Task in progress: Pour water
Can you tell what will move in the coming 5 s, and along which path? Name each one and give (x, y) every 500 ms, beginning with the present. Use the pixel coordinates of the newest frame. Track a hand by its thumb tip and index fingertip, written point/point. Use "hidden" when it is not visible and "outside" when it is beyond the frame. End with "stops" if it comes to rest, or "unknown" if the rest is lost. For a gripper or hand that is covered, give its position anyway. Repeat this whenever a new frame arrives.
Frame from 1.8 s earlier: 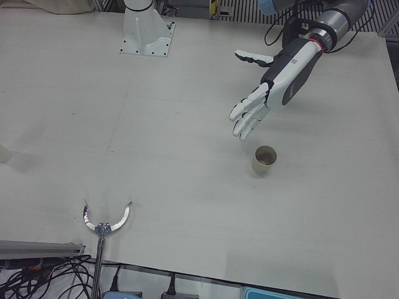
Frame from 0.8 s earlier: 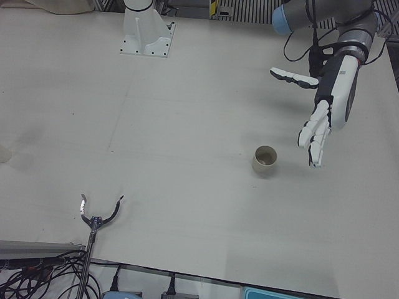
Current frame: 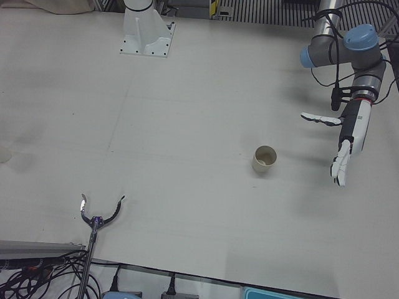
beige cup: (264, 159) (264, 159) (264, 159) (264, 159) (264, 159) (264, 159) (264, 158) (264, 157) (264, 154) (265, 150) (267, 145)
right robot hand: (302, 115)/(332, 175) (291, 121)/(313, 178) (281, 127)/(294, 182) (271, 132)/(276, 185) (265, 135)/(267, 186) (260, 140)/(259, 186) (259, 146)/(254, 180) (259, 148)/(252, 171) (261, 149)/(250, 164) (262, 146)/(252, 159) (264, 142)/(254, 154)

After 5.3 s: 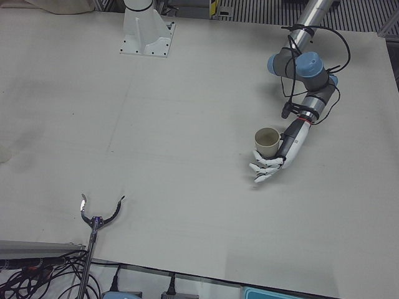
beige cup: (267, 143) (260, 136) (257, 134) (258, 135) stops
right robot hand: (265, 140)/(254, 151) (259, 134)/(246, 145) (256, 132)/(243, 143) (257, 133)/(243, 143) stops

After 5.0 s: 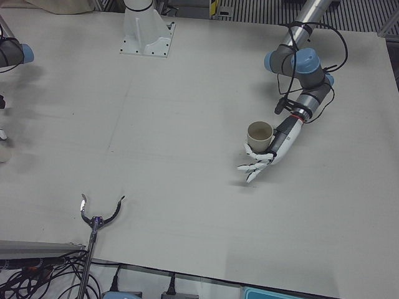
beige cup: (259, 137) (261, 137) (262, 137) (262, 137) (252, 136) (197, 136) (158, 121) (120, 105) (100, 97) (96, 94) (94, 92)
white paper cup: (1, 153) (1, 150) (1, 147) hidden hidden hidden hidden hidden hidden (22, 45) (27, 51)
right robot hand: (258, 135)/(246, 145) (259, 135)/(247, 144) (261, 135)/(248, 144) (260, 135)/(247, 144) (251, 134)/(238, 143) (197, 133)/(184, 143) (159, 117)/(146, 127) (121, 100)/(108, 112) (102, 92)/(90, 104) (98, 90)/(87, 103) (97, 88)/(85, 102)
left robot hand: (6, 138)/(0, 163) (5, 137)/(0, 158) (5, 137)/(0, 154) outside outside outside outside outside outside (26, 47)/(22, 67) (30, 51)/(28, 74)

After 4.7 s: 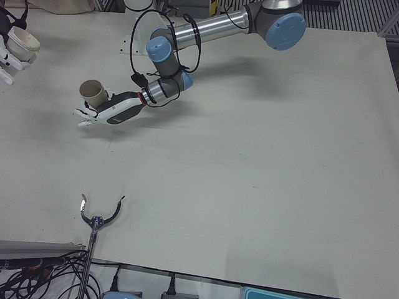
beige cup: (94, 93) (94, 92) (94, 90) (98, 95) (123, 104) (158, 112) (193, 120) (196, 121) (200, 122) (206, 125) (231, 137)
white paper cup: (22, 45) (30, 54) (39, 63) (17, 72) (1, 88) (1, 108) (1, 127) (2, 134) (3, 141) (3, 147) (4, 147)
right robot hand: (97, 89)/(85, 103) (97, 88)/(85, 101) (97, 86)/(85, 100) (101, 91)/(89, 104) (125, 99)/(112, 112) (159, 107)/(146, 118) (194, 116)/(180, 125) (198, 117)/(183, 127) (201, 118)/(187, 128) (207, 120)/(193, 131) (232, 132)/(218, 144)
left robot hand: (26, 47)/(22, 67) (32, 54)/(32, 78) (37, 60)/(41, 89) (18, 70)/(17, 93) (5, 86)/(0, 104) (5, 105)/(1, 122) (6, 124)/(1, 140) (4, 124)/(1, 145) (3, 124)/(0, 150) (2, 123)/(0, 155) outside

